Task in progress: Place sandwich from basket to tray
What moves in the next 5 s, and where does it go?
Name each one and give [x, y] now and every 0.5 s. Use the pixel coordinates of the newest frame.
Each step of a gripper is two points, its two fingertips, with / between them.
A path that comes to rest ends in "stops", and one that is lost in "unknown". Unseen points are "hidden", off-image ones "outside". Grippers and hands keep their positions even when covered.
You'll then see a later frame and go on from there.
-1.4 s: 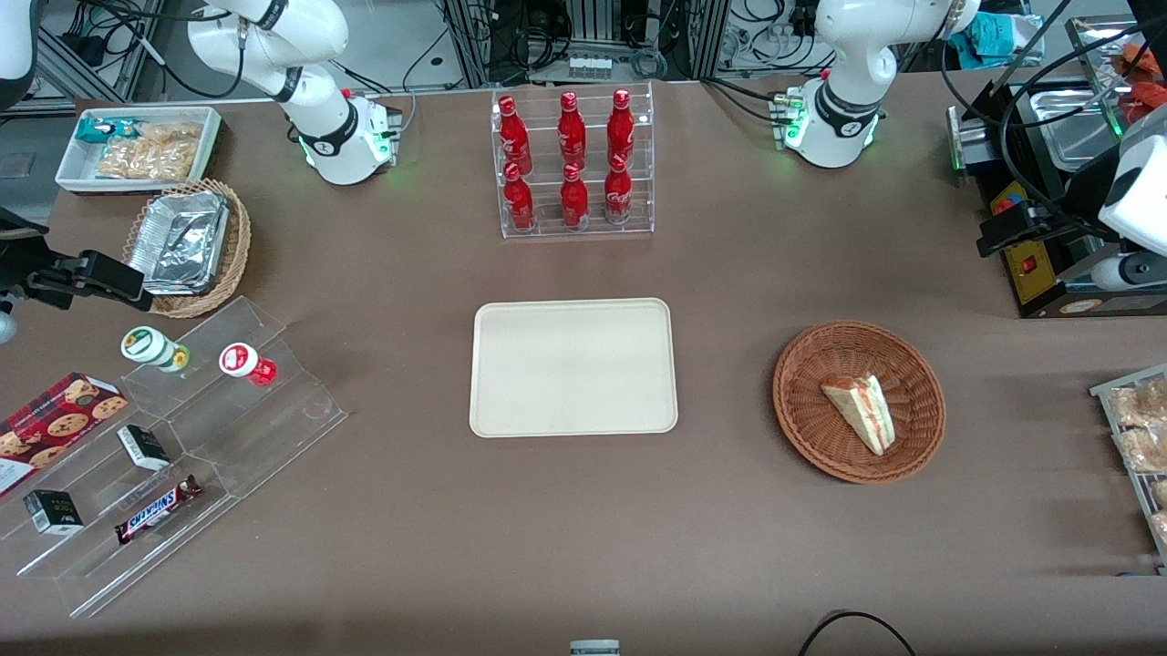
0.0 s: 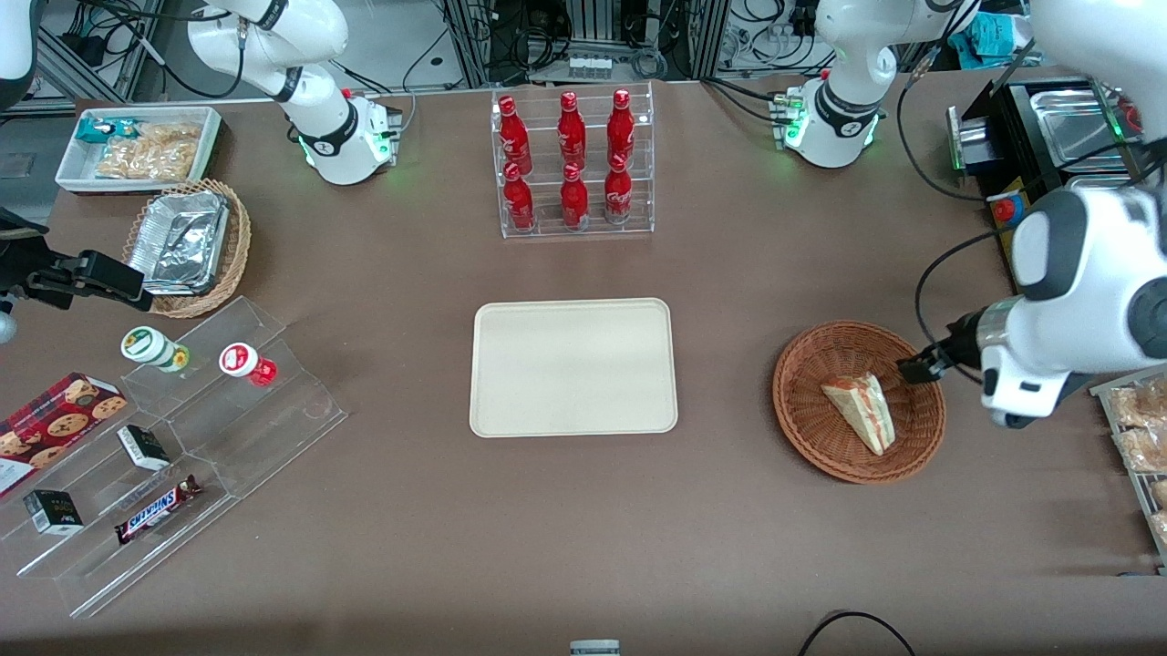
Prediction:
triangular sandwich: [861, 410] [861, 410] [861, 410] [852, 411] [728, 391] [623, 369] [587, 363] [573, 363] stops
gripper: [902, 364]/[949, 331] [861, 401]/[900, 367] [846, 404]/[881, 373] [845, 402]/[856, 392] [729, 369]/[740, 363] [606, 336]/[619, 333] [577, 338]/[590, 335] [565, 346]/[583, 344] [560, 344]/[610, 334] [684, 359]/[742, 345] [848, 307]/[916, 297]

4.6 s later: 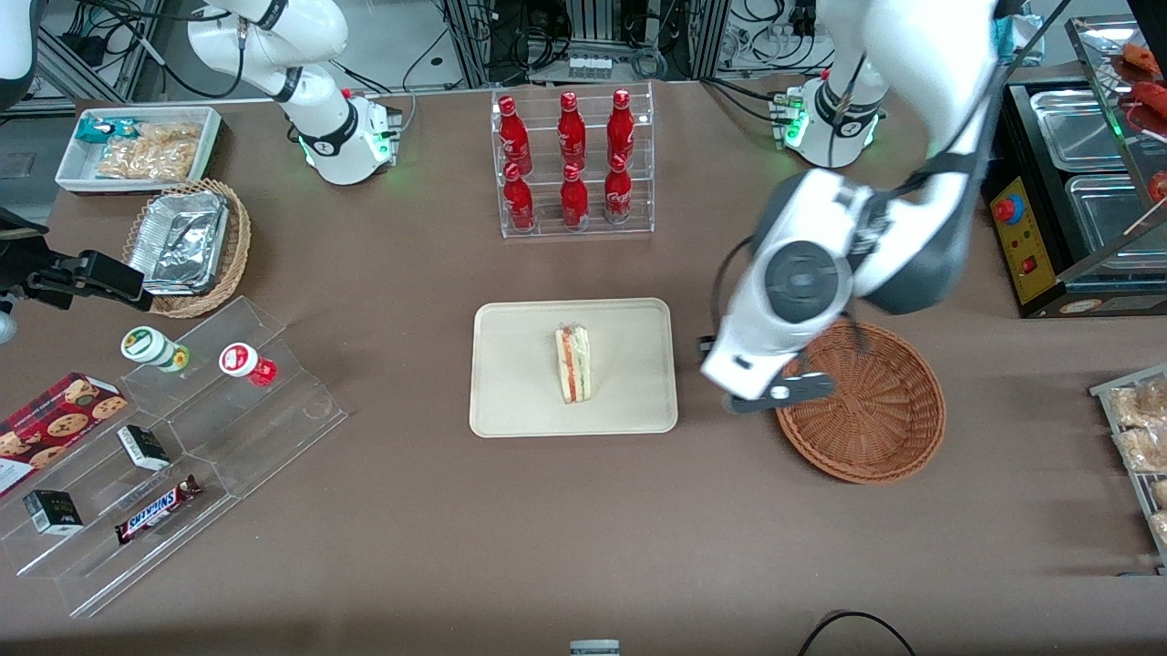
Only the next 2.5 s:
gripper: [718, 356]/[778, 343] [874, 297]/[944, 287] [912, 279]/[985, 267] [944, 268]/[1019, 252] [950, 251]/[1024, 235] [952, 253]/[1022, 237]

